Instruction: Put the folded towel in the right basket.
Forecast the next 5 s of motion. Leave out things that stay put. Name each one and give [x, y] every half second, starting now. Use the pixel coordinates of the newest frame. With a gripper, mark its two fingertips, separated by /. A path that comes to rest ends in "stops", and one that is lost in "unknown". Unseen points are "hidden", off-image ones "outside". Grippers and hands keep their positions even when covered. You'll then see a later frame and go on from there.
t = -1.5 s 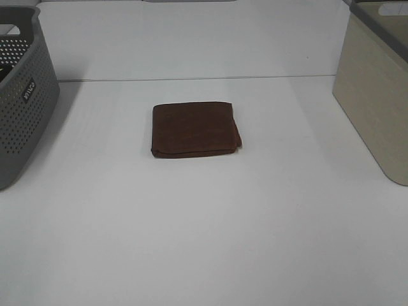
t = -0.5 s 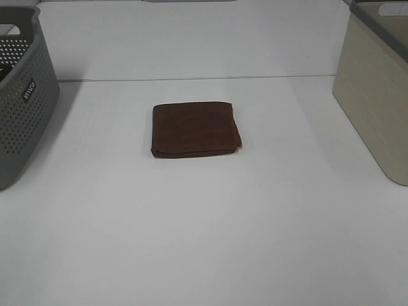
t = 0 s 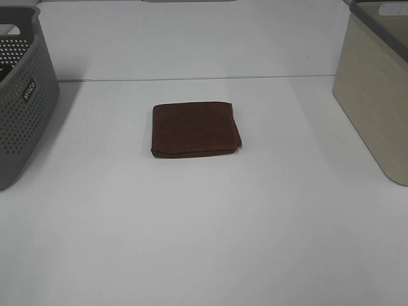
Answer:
black robot gripper: outside outside outside outside outside outside outside outside [302, 27]/[338, 34] [247, 90]/[274, 99] [225, 118]/[249, 130]

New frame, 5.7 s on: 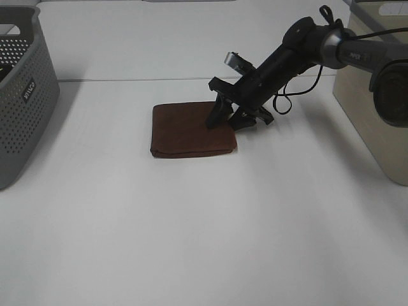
folded brown towel: [193, 129] [203, 120] [269, 25] hidden hidden hidden hidden hidden hidden hidden hidden
black robot gripper: [208, 127]/[226, 130] [220, 111]/[228, 112] outside outside outside outside outside outside outside outside outside

